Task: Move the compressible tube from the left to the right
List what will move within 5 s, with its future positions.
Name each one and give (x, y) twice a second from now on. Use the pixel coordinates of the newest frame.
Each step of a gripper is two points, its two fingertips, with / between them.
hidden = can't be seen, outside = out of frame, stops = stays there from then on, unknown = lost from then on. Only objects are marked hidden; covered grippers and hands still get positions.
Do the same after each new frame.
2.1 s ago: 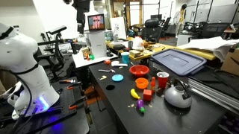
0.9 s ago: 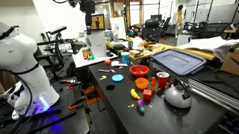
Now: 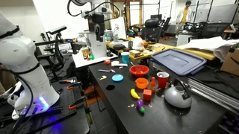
gripper: (102, 42)/(98, 40) (105, 44)/(101, 42) (108, 46)/(103, 44) (109, 47)/(105, 46) (110, 48)/(105, 46) (110, 49)/(106, 47) (110, 50)/(106, 48) (110, 52)/(107, 50) (110, 52)/(107, 50) (110, 53)/(108, 50) (110, 55)/(108, 52)

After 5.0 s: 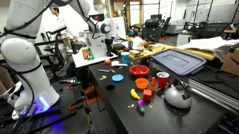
gripper: (110, 55)/(108, 52) (111, 59)/(110, 56) (113, 62)/(111, 58) (113, 64)/(112, 61) (114, 67)/(113, 64) (115, 66)/(114, 65) (114, 64)/(114, 63) (112, 61)/(112, 60) (111, 59)/(111, 58) (113, 59)/(114, 57) (116, 60)/(118, 59)

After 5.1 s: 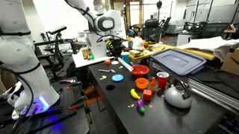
white toothpaste tube: (125, 64) (127, 70) (128, 77) (132, 85) (140, 86) (143, 86) (145, 85) (145, 85) (148, 89) (159, 101) (170, 113)
gripper: (117, 61)/(119, 59) (119, 65)/(122, 64) (119, 72)/(122, 71) (122, 78)/(126, 77) (128, 79)/(131, 77) (134, 79)/(137, 77) (134, 78)/(137, 76) (134, 78)/(137, 76) (136, 81)/(140, 80) (148, 91)/(152, 90) (157, 100)/(161, 98)

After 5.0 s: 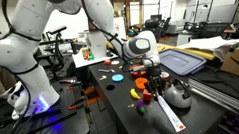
white toothpaste tube: (170, 113) (172, 122) stops
gripper: (157, 100)/(161, 98) (163, 108)/(170, 106) (161, 102)/(173, 97) (163, 94)/(174, 89) (160, 88)/(169, 83) (155, 76)/(161, 72) (151, 65)/(154, 63) (145, 59)/(147, 57) (139, 54)/(139, 52) (134, 52)/(132, 51) (130, 52)/(127, 51)

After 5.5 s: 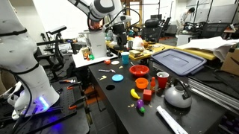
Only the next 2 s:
gripper: (126, 51)/(122, 51) (118, 44)/(115, 44) (114, 39)/(111, 38) (113, 38)/(110, 36) (112, 37)/(110, 35)

